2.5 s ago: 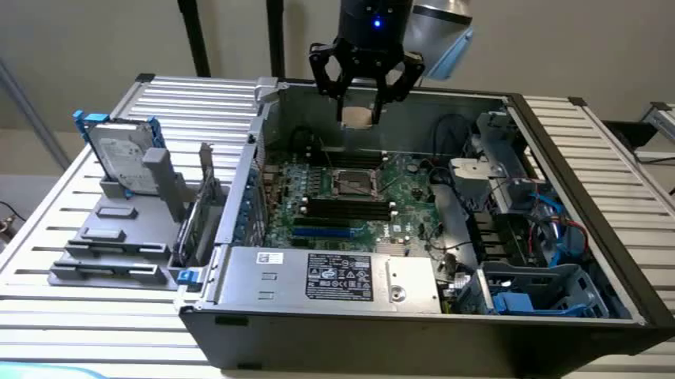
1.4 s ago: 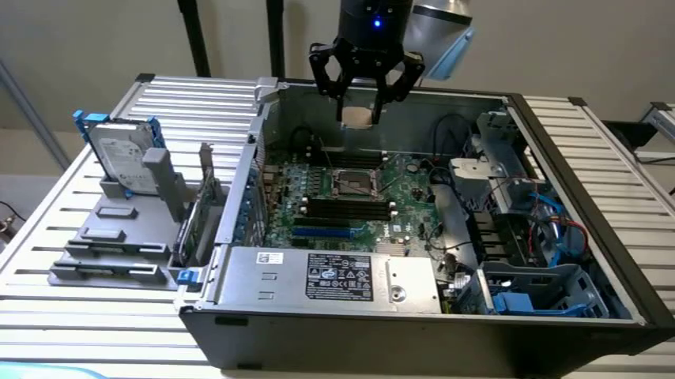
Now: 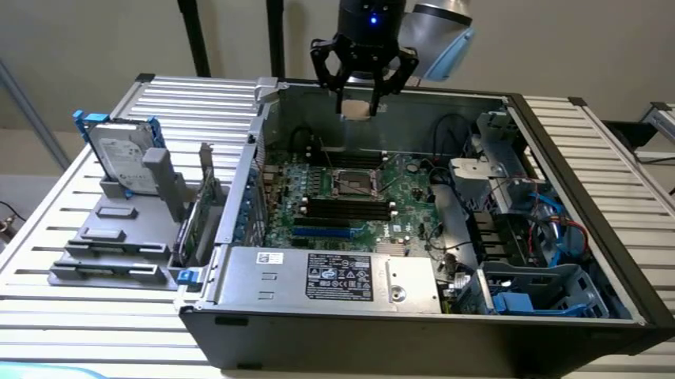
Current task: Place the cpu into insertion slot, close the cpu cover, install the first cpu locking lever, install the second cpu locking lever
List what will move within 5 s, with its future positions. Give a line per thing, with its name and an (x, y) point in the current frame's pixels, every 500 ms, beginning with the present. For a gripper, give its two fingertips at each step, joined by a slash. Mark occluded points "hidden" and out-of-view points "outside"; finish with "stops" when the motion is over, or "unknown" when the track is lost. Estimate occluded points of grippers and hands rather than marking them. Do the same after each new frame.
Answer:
square silver CPU: (355, 109) (363, 109) (368, 113) (369, 117) (369, 118) (369, 121) (369, 123) (369, 125) (369, 128) stops
gripper: (369, 113)/(340, 110) (378, 113)/(349, 111) (382, 118)/(354, 116) (382, 122)/(354, 118) (383, 124)/(355, 119) (383, 127)/(356, 120) (383, 130)/(357, 122) (383, 132)/(358, 123) (383, 135)/(359, 125) stops

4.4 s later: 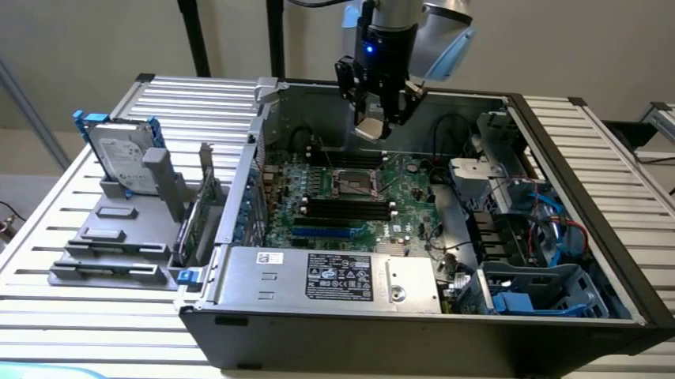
square silver CPU: (369, 130) (370, 131) (370, 134) (370, 136) (370, 138) (371, 140) (371, 142) (371, 144) stops
gripper: (383, 137)/(360, 126) (383, 140)/(361, 127) (382, 142)/(363, 129) (382, 144)/(364, 130) (381, 147)/(365, 132) (381, 149)/(367, 133) (380, 151)/(368, 135) (379, 153)/(369, 136) stops

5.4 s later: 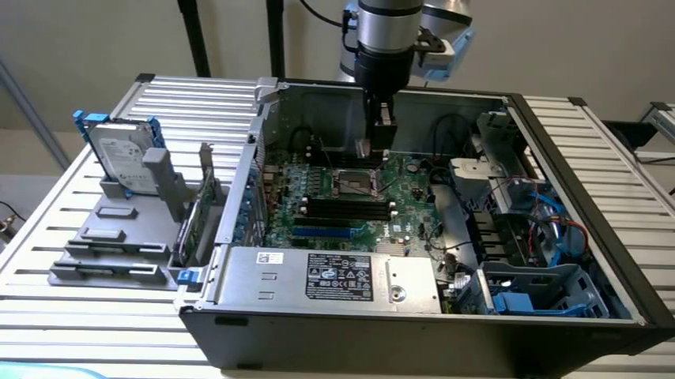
square silver CPU: (371, 149) (370, 154) (366, 157) (363, 161) (361, 164) (360, 166) (360, 169) (359, 171) stops
gripper: (375, 159)/(371, 142) (373, 165)/(370, 147) (368, 167)/(365, 149) (365, 171)/(362, 153) (363, 173)/(360, 155) (361, 175)/(358, 157) (360, 178)/(358, 160) (359, 181)/(357, 164) (359, 184)/(357, 166) stops

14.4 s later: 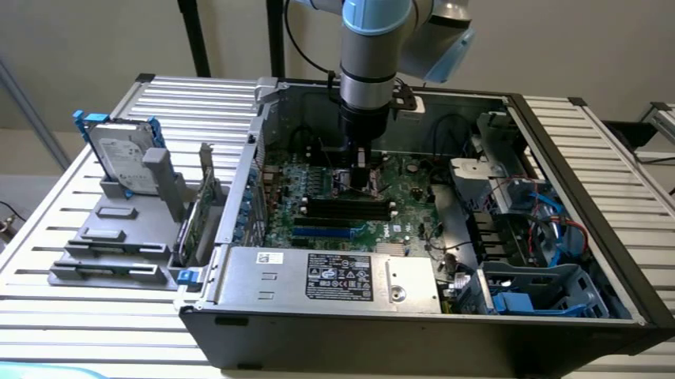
gripper: (355, 194)/(354, 173) (355, 194)/(354, 173) (355, 194)/(354, 174) (355, 194)/(354, 174) (355, 193)/(354, 173) (356, 192)/(354, 172) (355, 188)/(354, 176) (348, 184)/(347, 180) (337, 181)/(337, 180) (329, 178)/(329, 178) (329, 178)/(329, 177)

